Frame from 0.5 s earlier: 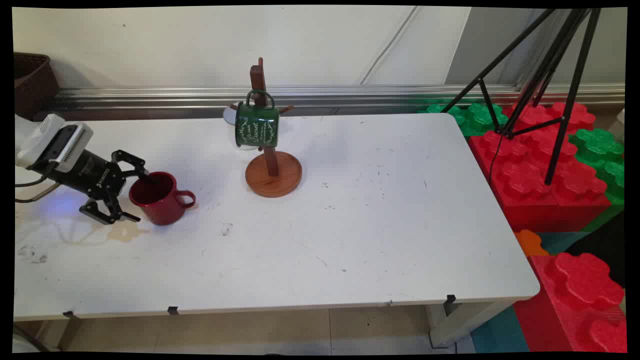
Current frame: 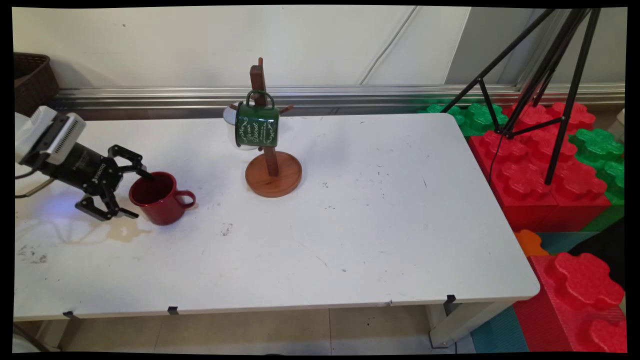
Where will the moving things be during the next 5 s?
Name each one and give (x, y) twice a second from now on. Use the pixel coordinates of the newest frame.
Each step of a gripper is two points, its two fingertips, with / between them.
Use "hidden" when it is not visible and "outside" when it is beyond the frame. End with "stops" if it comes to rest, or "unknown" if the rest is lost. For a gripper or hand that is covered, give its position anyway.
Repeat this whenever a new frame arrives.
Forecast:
black robot gripper: (154, 179)/(137, 216) (152, 169)/(135, 206) (150, 159)/(132, 196) (150, 148)/(133, 184) (161, 132)/(145, 165) (173, 117)/(159, 147) (193, 115)/(183, 143) (213, 118)/(205, 146) (231, 120)/(225, 148) (247, 120)/(242, 147) (256, 121)/(251, 147)

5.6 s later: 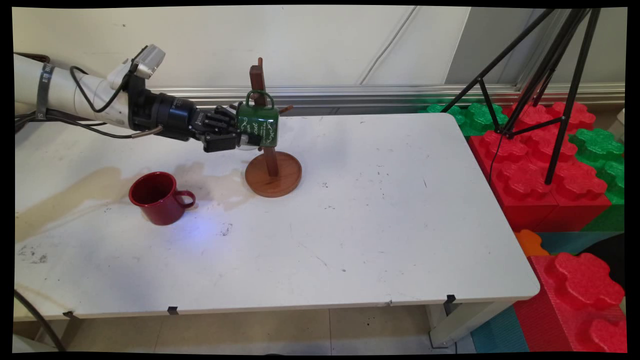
green patterned mug: (258, 124) (259, 123) (259, 122) (257, 123) (248, 127) (228, 128) (201, 127) (180, 126) (168, 128) (168, 135) (167, 142)
black robot gripper: (260, 135)/(259, 140) (262, 133)/(261, 138) (262, 134)/(261, 139) (260, 136)/(259, 141) (249, 141)/(248, 146) (228, 143)/(227, 148) (201, 141)/(199, 146) (180, 140)/(178, 145) (167, 142)/(164, 147) (166, 148)/(163, 153) (165, 155)/(162, 160)

